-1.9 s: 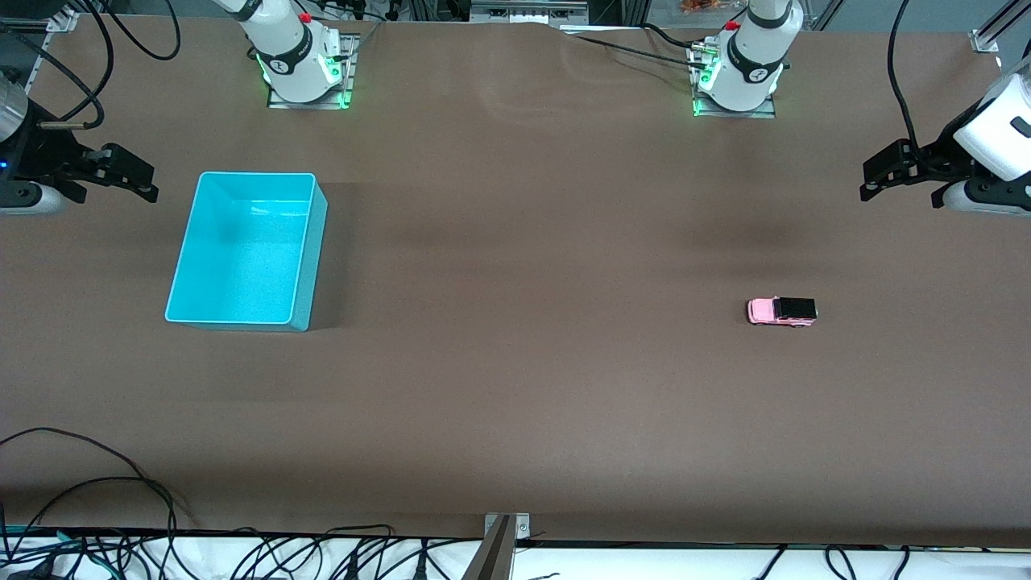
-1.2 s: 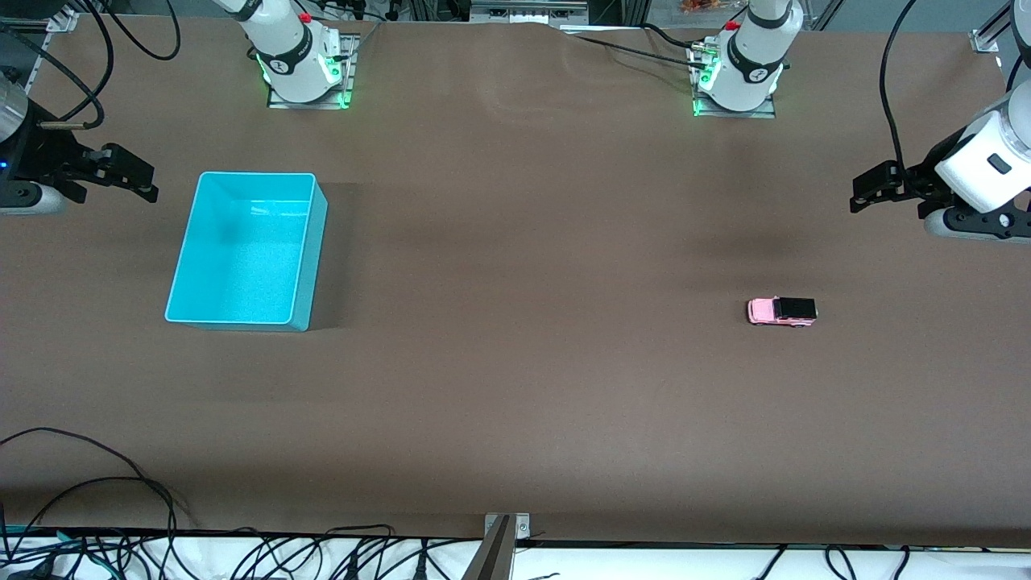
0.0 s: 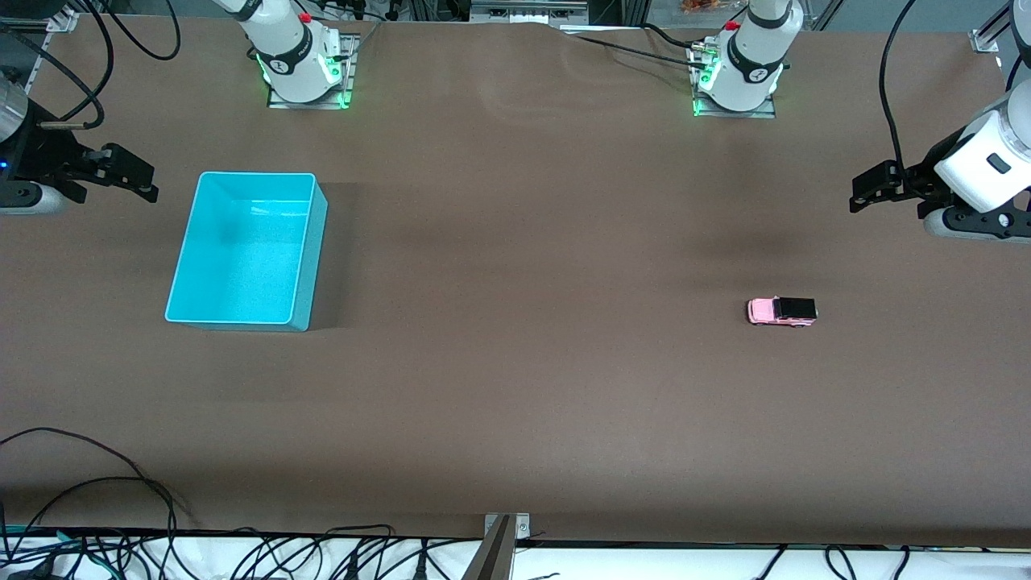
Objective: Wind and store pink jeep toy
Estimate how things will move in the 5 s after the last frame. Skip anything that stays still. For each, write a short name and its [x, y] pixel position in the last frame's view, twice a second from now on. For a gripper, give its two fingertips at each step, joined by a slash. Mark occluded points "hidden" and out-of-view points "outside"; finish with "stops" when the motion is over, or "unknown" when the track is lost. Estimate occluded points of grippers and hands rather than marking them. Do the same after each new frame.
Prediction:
robot's left gripper: [854, 205]/[916, 211] [852, 203]/[913, 209] [848, 203]/[910, 209] [850, 202]/[913, 210] [849, 207]/[908, 224] [841, 261]/[887, 291] [826, 287]/[856, 329] [806, 289]/[822, 332] [791, 286]/[797, 327] [790, 292]/[794, 328] [786, 301]/[788, 323]

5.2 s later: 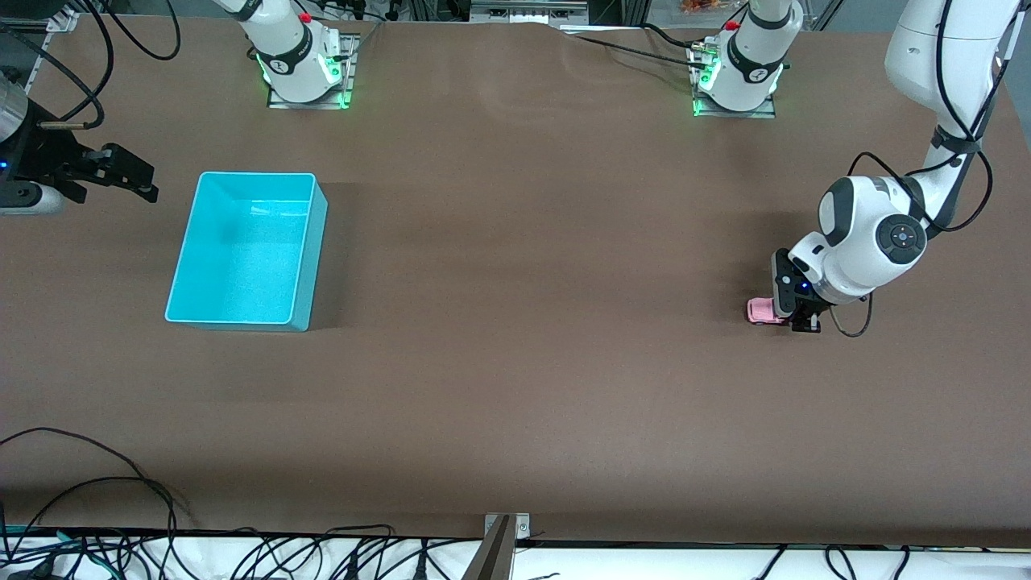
pink toy jeep: [781, 311] [785, 312] [816, 314] [863, 316] [886, 316] [880, 316] [867, 316] [822, 315] [729, 312] [602, 307] [450, 301]
robot's left gripper: [786, 301]/[788, 323] [786, 301]/[788, 323] [815, 303]/[818, 325] [885, 306]/[890, 328] [895, 307]/[900, 328] [898, 307]/[903, 328] [893, 294]/[900, 332] [923, 278]/[932, 324] [935, 254]/[960, 300] [881, 239]/[922, 277] [788, 235]/[843, 256]

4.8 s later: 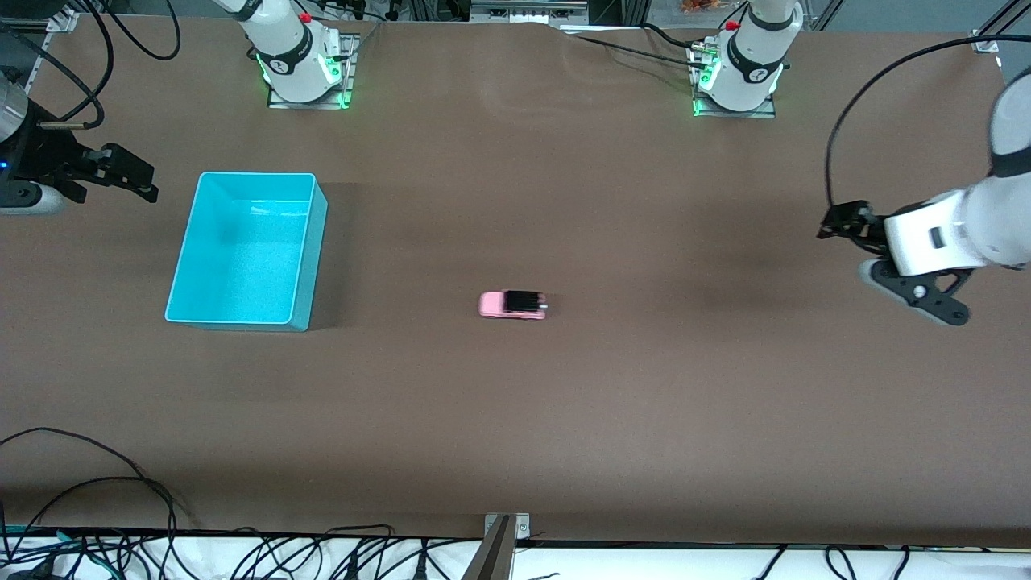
pink toy jeep: [512, 304] [356, 296] [341, 296] [341, 296] [341, 296] [341, 296] hidden hidden hidden hidden hidden
robot's left gripper: [823, 231]/[874, 261] [768, 243]/[822, 260] [769, 249]/[823, 265] [776, 254]/[830, 269] [813, 276]/[872, 285] [816, 215]/[879, 225] [812, 202]/[874, 211] stops
robot's right gripper: [99, 203]/[163, 201] [99, 203]/[163, 201] [106, 206]/[169, 203] [173, 224]/[232, 199] [235, 255]/[271, 210] [307, 294]/[321, 247] [333, 314]/[340, 270] [350, 310]/[356, 270] [354, 304]/[353, 283] [328, 298]/[330, 272] [230, 266]/[233, 238]

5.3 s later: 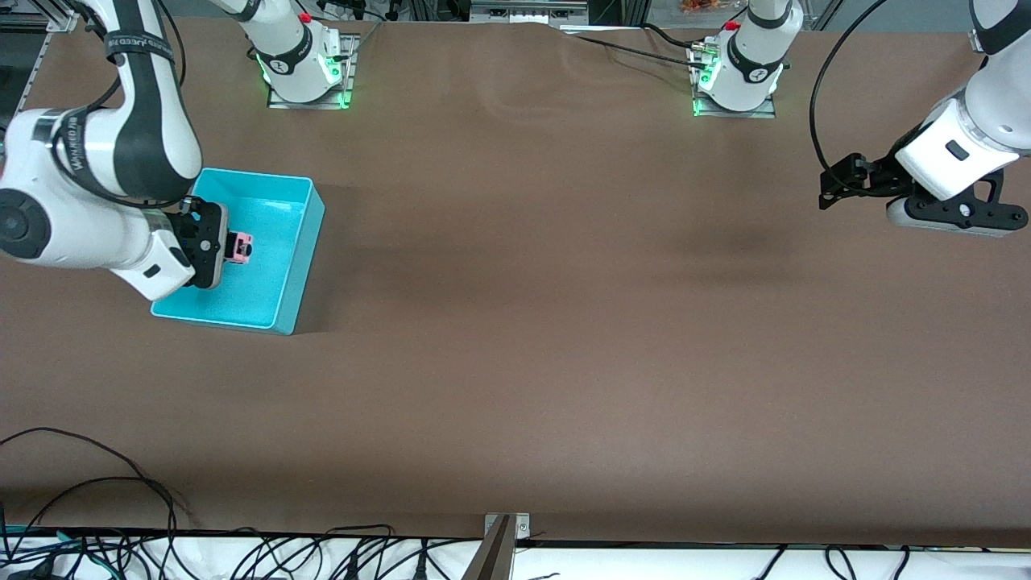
pink toy jeep: [217, 246] [242, 225] [250, 222] [254, 223] stops
robot's right gripper: [229, 260]/[232, 234] [251, 235]/[254, 212] [260, 237]/[262, 215] [255, 252]/[262, 213] [208, 270]/[229, 225] [159, 245]/[213, 218] [87, 239]/[157, 231] [81, 211]/[150, 207] [84, 191]/[149, 189] [91, 204]/[156, 203] [91, 205]/[156, 204]

